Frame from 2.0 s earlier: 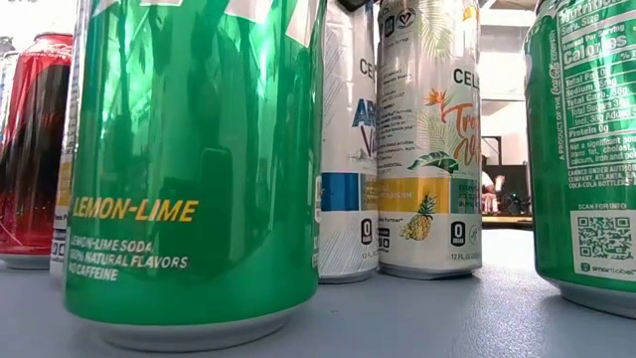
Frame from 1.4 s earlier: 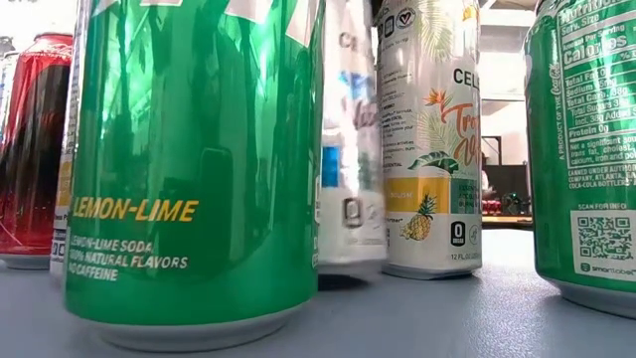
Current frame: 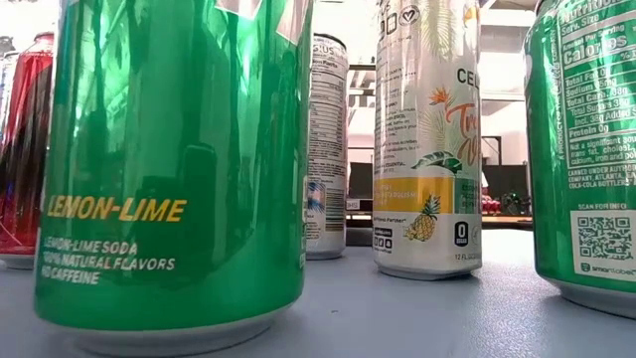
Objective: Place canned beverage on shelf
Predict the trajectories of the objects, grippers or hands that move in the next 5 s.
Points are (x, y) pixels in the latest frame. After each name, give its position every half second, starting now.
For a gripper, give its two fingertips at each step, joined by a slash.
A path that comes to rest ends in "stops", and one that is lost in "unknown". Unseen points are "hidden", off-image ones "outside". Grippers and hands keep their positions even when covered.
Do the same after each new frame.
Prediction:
white and blue Celsius can: hidden hidden hidden (340, 135) (339, 148) hidden hidden hidden hidden hidden hidden
robot's right gripper: outside (329, 32)/(345, 40) (332, 98)/(346, 101) (341, 104)/(353, 106) (335, 125)/(347, 127) (330, 140)/(341, 142) (329, 141)/(340, 143) (327, 140)/(339, 142) (326, 139)/(338, 141) (323, 145)/(335, 147) (322, 145)/(335, 148)

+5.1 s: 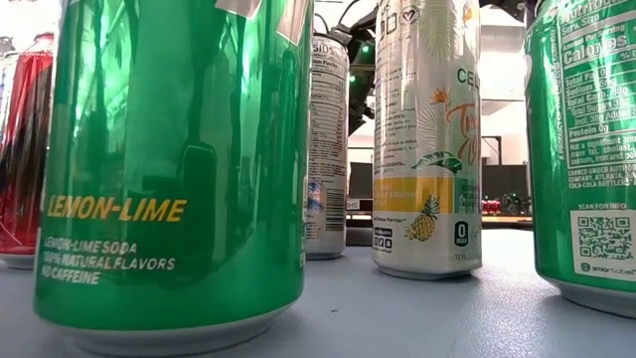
robot's right gripper: (322, 144)/(335, 147) (323, 142)/(336, 145) (323, 141)/(335, 145) (322, 140)/(334, 145) (320, 137)/(335, 143) (320, 138)/(335, 143) (321, 139)/(338, 144) (318, 138)/(338, 142) (317, 137)/(338, 142) (315, 112)/(335, 119) (349, 125)/(363, 124)

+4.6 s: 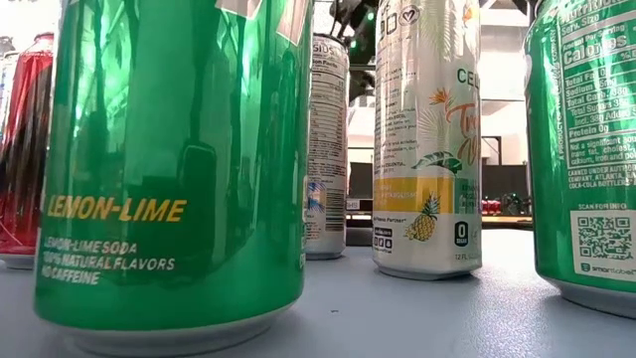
robot's right gripper: (316, 103)/(335, 110) (349, 124)/(361, 123) (354, 119)/(365, 120) outside/(386, 5) outside outside outside outside/(361, 8) outside/(341, 31) (287, 13)/(346, 51) (285, 34)/(343, 67)

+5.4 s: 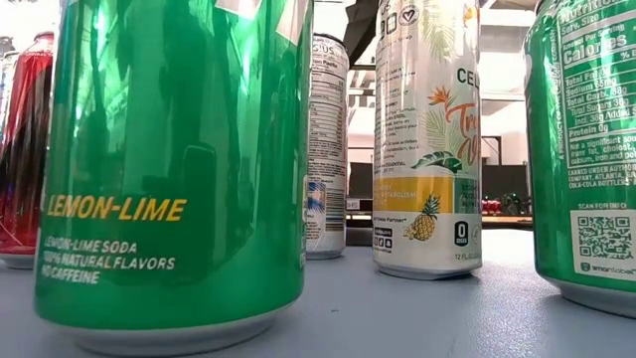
white and blue Celsius can: (313, 146) (313, 146) (333, 100) (350, 33) (366, 45) (382, 79) (390, 112) (382, 137) (376, 149) (378, 158) (373, 163)
robot's right gripper: (283, 32)/(342, 66) (285, 68)/(343, 94) (307, 49)/(350, 73) outside outside (384, 30)/(369, 33) (383, 103)/(369, 105) (382, 113)/(370, 114) (377, 127)/(365, 128) (384, 141)/(371, 143) (379, 143)/(366, 145)

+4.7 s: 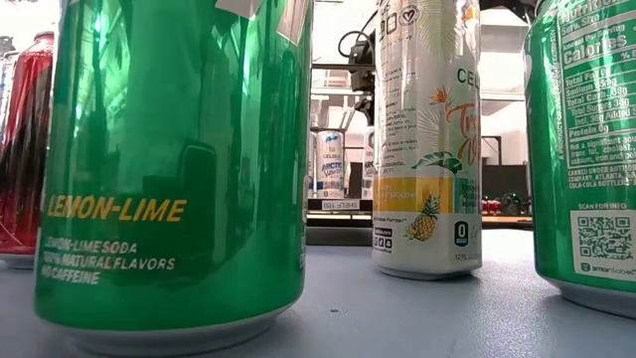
white and blue Celsius can: (378, 162) (370, 163) (366, 163) stops
robot's right gripper: (382, 144)/(370, 146) (375, 145)/(362, 147) (370, 147)/(361, 148) (368, 146)/(363, 148) (363, 143)/(358, 146) (356, 138)/(351, 139) (357, 110)/(359, 113) (385, 117)/(386, 117) (379, 147)/(379, 147) (373, 159)/(373, 159) (373, 156)/(373, 156)

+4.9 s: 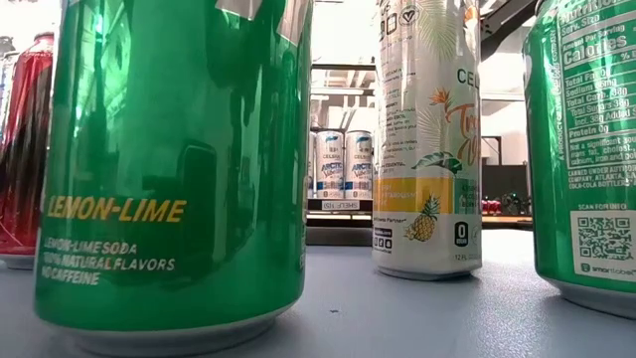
robot's right gripper: (372, 156)/(372, 156) (389, 112)/(389, 112) (452, 61)/(452, 61) outside outside outside outside outside outside/(383, 2) outside outside

